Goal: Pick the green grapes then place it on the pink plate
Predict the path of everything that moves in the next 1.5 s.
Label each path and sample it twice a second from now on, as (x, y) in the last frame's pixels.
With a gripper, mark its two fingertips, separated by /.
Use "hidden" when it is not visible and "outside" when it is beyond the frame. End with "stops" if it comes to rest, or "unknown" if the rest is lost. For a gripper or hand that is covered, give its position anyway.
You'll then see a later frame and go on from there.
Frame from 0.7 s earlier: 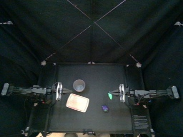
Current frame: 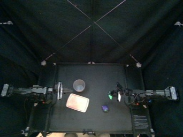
right gripper: (108, 94)/(108, 93) (111, 98)/(111, 97) (114, 96)/(114, 95) (112, 99)/(110, 97)

